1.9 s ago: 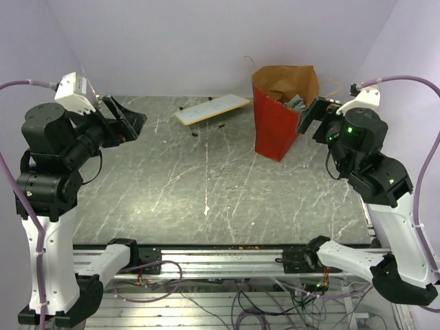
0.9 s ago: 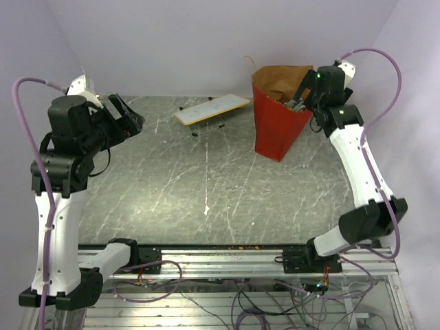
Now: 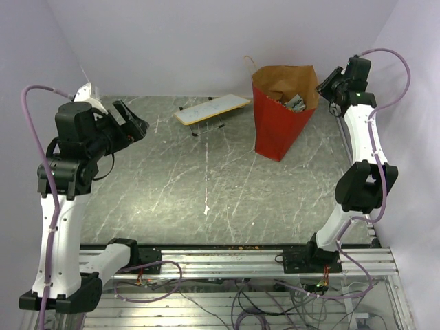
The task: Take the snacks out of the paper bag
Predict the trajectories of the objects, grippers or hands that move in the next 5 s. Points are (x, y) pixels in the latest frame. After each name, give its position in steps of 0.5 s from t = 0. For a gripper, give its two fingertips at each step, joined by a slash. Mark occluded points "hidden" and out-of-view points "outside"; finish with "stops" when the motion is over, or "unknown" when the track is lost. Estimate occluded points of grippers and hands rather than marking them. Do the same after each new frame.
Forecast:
red paper bag: (283, 110) (284, 115) (291, 129) (295, 141) (296, 153) (298, 161) (298, 161) (299, 161) (298, 160) (274, 156) (247, 158)
red snack bag: hidden hidden (289, 133) (291, 139) (293, 152) (294, 159) (294, 159) (294, 159) (294, 159) (265, 158) (237, 159)
small silver snack packet: (295, 104) (293, 102) hidden hidden (321, 168) (322, 172) (322, 172) (323, 171) (322, 171) (291, 161) (263, 156)
yellow candy packet: hidden hidden hidden hidden (314, 173) (315, 175) (315, 175) (315, 175) (315, 174) (285, 168) (256, 164)
robot's left gripper: (126, 134)/(148, 124) (133, 142)/(153, 133) (139, 163)/(156, 155) (154, 164)/(166, 154) (190, 135)/(202, 123) (256, 112)/(273, 105) (282, 108)/(293, 102) (290, 99)/(296, 95) (285, 94)/(285, 94) (261, 97)/(261, 97) (218, 105)/(218, 105)
robot's right gripper: (317, 89)/(320, 91) (318, 98)/(318, 98) (309, 119)/(309, 119) (309, 149)/(309, 149) (313, 164)/(313, 165) (335, 179)/(335, 180) (336, 179)/(336, 179) (333, 174)/(334, 175) (328, 172)/(329, 172) (313, 166)/(314, 166) (295, 158)/(296, 158)

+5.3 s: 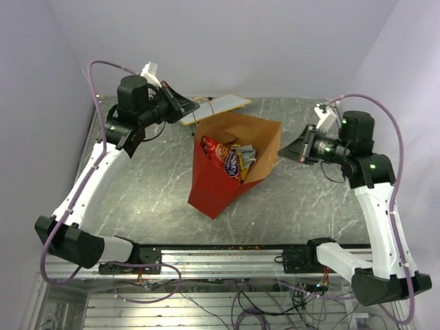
red paper bag: (232, 160) (205, 165) (194, 165) (188, 164) (183, 164) (182, 164) (182, 164) (182, 164) (183, 164) (179, 164) (157, 166)
red snack bag: (221, 160) (198, 171) (187, 173) (181, 173) (177, 172) (177, 172) (177, 172) (177, 172) (178, 172) (174, 171) (151, 170)
small silver snack packet: (247, 154) (215, 155) (203, 152) (200, 151) (199, 151) (199, 151) (199, 151) (199, 151) (200, 151) (196, 151) (174, 153)
yellow candy packet: (241, 162) (213, 163) (203, 162) (202, 162) (201, 162) (201, 162) (201, 162) (201, 162) (201, 162) (196, 162) (171, 160)
robot's left gripper: (198, 105)/(198, 105) (171, 122)/(171, 122) (166, 142)/(167, 141) (155, 155)/(168, 144) (128, 153)/(148, 141) (115, 154)/(140, 141) (121, 152)/(140, 141) (126, 156)/(145, 145) (121, 148)/(136, 140) (130, 131)/(130, 131) (122, 109)/(122, 109)
robot's right gripper: (278, 152)/(279, 153) (226, 143)/(226, 143) (225, 149)/(226, 149) (227, 149)/(227, 149) (223, 146)/(231, 148) (215, 138)/(228, 141) (213, 137)/(225, 139) (213, 137)/(224, 139) (213, 138)/(224, 139) (216, 137)/(217, 137) (186, 159)/(186, 159)

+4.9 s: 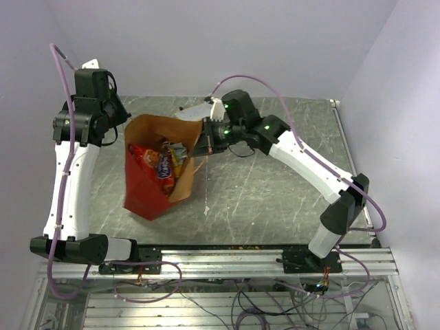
red paper bag: (159, 165) (147, 170) (155, 178) (157, 181) (157, 181) (156, 181) (156, 181) (156, 180) (155, 179) (156, 182) (158, 190)
red snack bag: (153, 170) (143, 172) (148, 177) (149, 179) (149, 180) (149, 180) (149, 180) (148, 180) (147, 180) (148, 182) (153, 187)
small silver snack packet: (177, 152) (164, 157) (169, 159) (171, 160) (171, 160) hidden hidden hidden hidden hidden hidden
yellow candy packet: (174, 160) (160, 162) (163, 165) (165, 166) (165, 166) hidden hidden hidden hidden hidden hidden
robot's left gripper: (123, 113)/(123, 113) (144, 127)/(144, 127) (158, 148)/(158, 148) (157, 155)/(157, 155) (151, 151)/(151, 151) (151, 150)/(151, 150) (150, 143)/(150, 143) (150, 144)/(150, 144) (150, 145)/(150, 145) (141, 144)/(141, 144) (135, 144)/(135, 144)
robot's right gripper: (192, 155)/(192, 155) (184, 189)/(185, 189) (199, 202)/(200, 201) (204, 185)/(216, 179) (203, 162)/(220, 153) (171, 175)/(181, 160) (141, 177)/(153, 161) (133, 170)/(147, 153) (129, 164)/(138, 153) (135, 162)/(136, 161) (147, 160)/(148, 159)

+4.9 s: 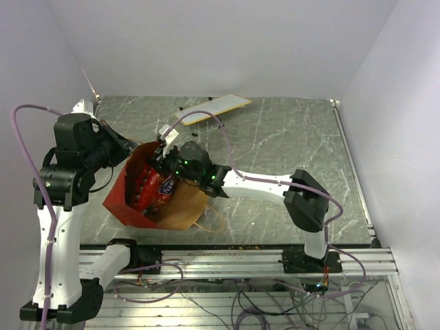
red snack bag: (153, 187) (157, 184) (156, 183) (163, 174) (189, 157) (257, 159) (257, 192) (267, 175) (269, 162) stops
small silver snack packet: hidden (186, 181) (187, 182) (187, 182) hidden (177, 171) stops
robot's left gripper: (135, 143)/(135, 143) (135, 152)/(135, 152) (136, 153)/(136, 153) (134, 152)/(134, 152) (134, 151)/(134, 151) (136, 152)/(136, 152) (136, 151)/(136, 151) (138, 150)/(138, 150) (143, 149)/(143, 149) (152, 152)/(152, 152) (157, 152)/(157, 152)
robot's right gripper: (146, 160)/(146, 160) (154, 152)/(155, 152) (154, 154)/(154, 154) (147, 147)/(147, 147) (196, 110)/(196, 109) (268, 128)/(269, 128) (276, 167)/(277, 167) (283, 148)/(284, 148) (284, 144)/(293, 148) (275, 137)/(293, 143) (200, 166)/(216, 162)

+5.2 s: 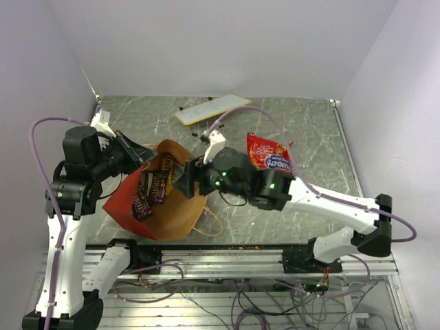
red paper bag: (159, 193) (159, 193) (159, 194) (164, 192) (166, 190) (168, 183) (168, 177) (166, 181) (166, 189) (165, 195) (164, 194)
small silver snack packet: (178, 173) hidden hidden hidden hidden hidden hidden hidden hidden hidden (186, 182)
yellow candy packet: (168, 173) (168, 173) hidden hidden (169, 177) (169, 166) (163, 158) (161, 163) (162, 171) (163, 177) (167, 176)
brown candy packet: (140, 203) (140, 203) (141, 203) (146, 205) (149, 206) hidden hidden hidden hidden hidden (155, 204)
robot's left gripper: (156, 152)/(156, 152) (156, 151)/(156, 151) (156, 150)/(156, 150) (158, 149)/(158, 149) (156, 154)/(156, 154) (147, 134)/(147, 134) (154, 120)/(154, 120) (154, 141)/(154, 141) (174, 150)/(174, 150) (163, 181)/(163, 181) (158, 174)/(158, 174)
robot's right gripper: (175, 183)/(191, 176) (173, 189)/(187, 181) (170, 184)/(188, 174) (170, 176)/(186, 168) (175, 172)/(178, 171) (180, 169)/(181, 169) (174, 162)/(175, 161) (145, 192)/(146, 192) (144, 194)/(144, 193) (170, 196)/(171, 196) (188, 184)/(189, 183)

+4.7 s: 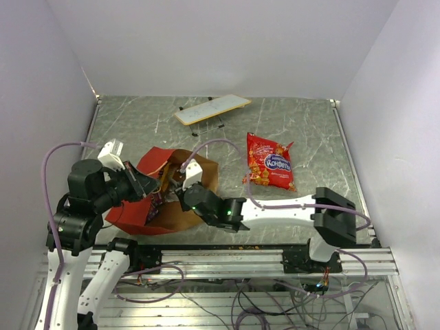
small silver snack packet: (173, 192) (200, 178) (245, 173) (291, 168) (305, 169) stops
robot's left gripper: (160, 181)/(160, 181) (159, 174)/(159, 174) (157, 176)/(157, 176) (159, 172)/(159, 172) (160, 166)/(160, 166) (160, 167)/(160, 167) (161, 166)/(161, 166) (160, 168)/(160, 168) (157, 170)/(157, 170) (155, 181)/(155, 181) (154, 174)/(154, 174)
robot's right gripper: (176, 190)/(177, 190) (204, 177)/(205, 177) (275, 151)/(276, 151) (311, 164)/(312, 165) (311, 167)/(312, 168) (307, 169)/(313, 175) (309, 162)/(322, 173) (249, 152)/(264, 156) (190, 180)/(203, 171) (181, 209)/(181, 190) (162, 198)/(163, 178)

